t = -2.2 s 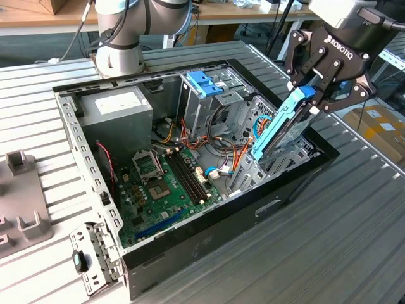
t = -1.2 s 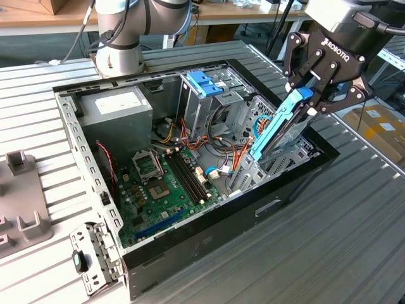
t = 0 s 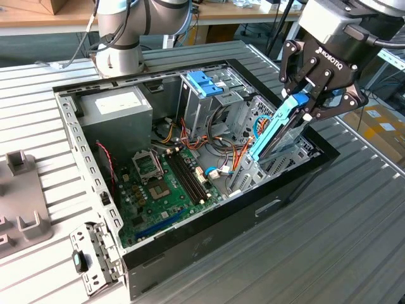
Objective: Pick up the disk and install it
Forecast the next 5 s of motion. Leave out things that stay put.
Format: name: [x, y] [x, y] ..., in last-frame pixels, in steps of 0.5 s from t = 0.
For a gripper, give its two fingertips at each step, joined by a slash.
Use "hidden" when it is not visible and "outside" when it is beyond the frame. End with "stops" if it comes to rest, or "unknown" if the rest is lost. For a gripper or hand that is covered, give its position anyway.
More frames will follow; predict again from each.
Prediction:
hard disk in blue caddy: [293, 123] [292, 124] [291, 125] [290, 126] [290, 127] [290, 127] [289, 128] [288, 128] [288, 129] [287, 130] [284, 134]
gripper: [284, 112]/[295, 124] [283, 113]/[294, 125] [283, 114]/[294, 126] [282, 115]/[293, 126] [282, 115]/[293, 127] [281, 116]/[292, 128] [281, 117]/[292, 129] [280, 118]/[291, 130] [280, 119]/[290, 131] stops

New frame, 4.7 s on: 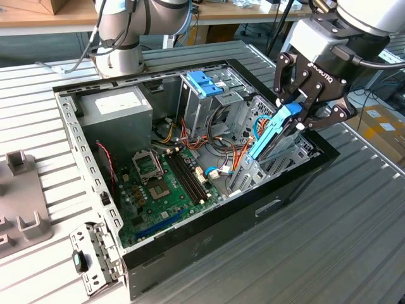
hard disk in blue caddy: [287, 130] [282, 136] [278, 141] [273, 146] [270, 151] [267, 155] [265, 159] [262, 162] [260, 165] stops
gripper: [279, 120]/[289, 132] [278, 121]/[289, 133] [278, 122]/[288, 134] [278, 122]/[288, 134] [277, 120]/[290, 135] [277, 120]/[290, 135] [278, 126]/[285, 134] [286, 136]/[287, 136] [291, 135]/[291, 136] [296, 133]/[296, 133] [298, 132]/[298, 132]

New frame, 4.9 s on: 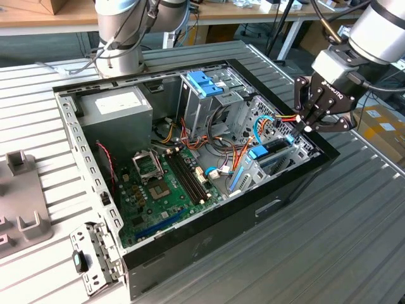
gripper: [298, 132]/[298, 133] [299, 132]/[300, 132] [301, 131]/[301, 132] [301, 131]/[302, 131] [301, 131]/[302, 131] [301, 131]/[302, 132] [298, 128]/[305, 135] [296, 125]/[307, 137] [296, 123]/[307, 135] [296, 121]/[307, 132] [295, 118]/[306, 129]

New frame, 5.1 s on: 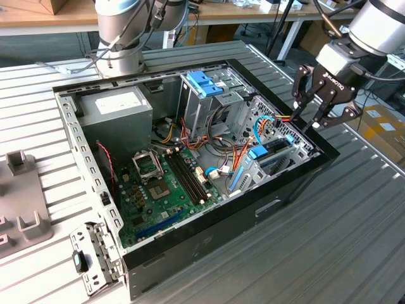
gripper: [295, 118]/[306, 129] [294, 116]/[305, 127] [293, 113]/[304, 124] [291, 111]/[303, 121] stops

